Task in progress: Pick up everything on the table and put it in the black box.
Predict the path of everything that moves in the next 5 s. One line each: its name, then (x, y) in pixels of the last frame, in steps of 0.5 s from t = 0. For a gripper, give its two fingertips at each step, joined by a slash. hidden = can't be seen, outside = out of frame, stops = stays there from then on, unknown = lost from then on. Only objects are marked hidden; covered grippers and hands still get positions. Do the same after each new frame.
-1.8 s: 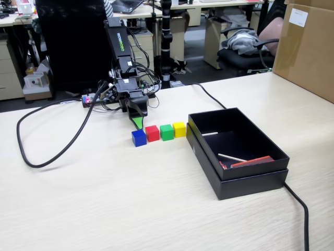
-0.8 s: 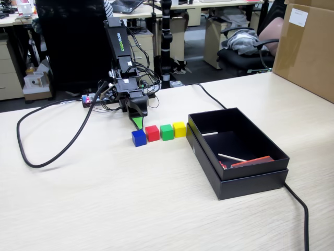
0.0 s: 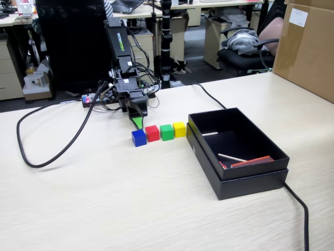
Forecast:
blue cube: (139, 138) (139, 138) (139, 138) (139, 138) (139, 138) (139, 138) (135, 136) (173, 108) (221, 115) (224, 143) (225, 144)
black robot gripper: (140, 129)/(144, 116) (140, 129)/(144, 116) (140, 129)/(144, 116) (140, 127)/(144, 119) (139, 127)/(144, 124) (137, 134)/(142, 139) (134, 137)/(135, 143) (169, 114)/(176, 113) (215, 121)/(228, 122) (219, 143)/(230, 148) (188, 125)/(196, 125)

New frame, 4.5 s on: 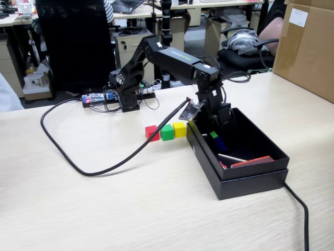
red cube: (152, 133) (152, 133) (152, 133) (152, 133) (152, 133) (150, 132) (171, 100) (216, 111) (228, 125) (229, 134) (229, 137)
black robot gripper: (219, 143)/(230, 148) (188, 125)/(196, 125) (157, 107)/(162, 102) (154, 122)/(159, 124) (151, 132)/(155, 138) (149, 134)/(149, 139) (167, 106)/(172, 106) (210, 117)/(222, 118) (221, 128)/(235, 131) (210, 126)/(223, 127) (178, 107)/(188, 101)

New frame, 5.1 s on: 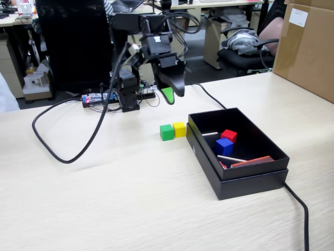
green cube: (166, 132) (167, 132) (167, 133) (167, 133) (166, 114) (205, 99) (225, 114) (230, 129) stops
black robot gripper: (171, 104)/(181, 96) (169, 114)/(177, 111) (167, 124)/(173, 127) (165, 134)/(169, 143) (163, 117)/(167, 122) (199, 105)/(210, 106) (219, 118)/(232, 120) (219, 120)/(235, 118) (200, 98)/(214, 92) (184, 117)/(193, 119) (174, 124)/(179, 129)

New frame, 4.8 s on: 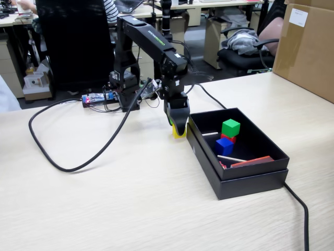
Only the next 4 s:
yellow cube: (179, 130) (176, 115) (193, 111) (222, 126) (224, 135) stops
black robot gripper: (175, 129)/(181, 135) (172, 116)/(177, 120) (188, 114)/(195, 117) (216, 127)/(227, 132) (197, 123)/(208, 124) (149, 91)/(156, 78) (137, 116)/(141, 109) (135, 127)/(138, 119) (136, 131)/(137, 116)

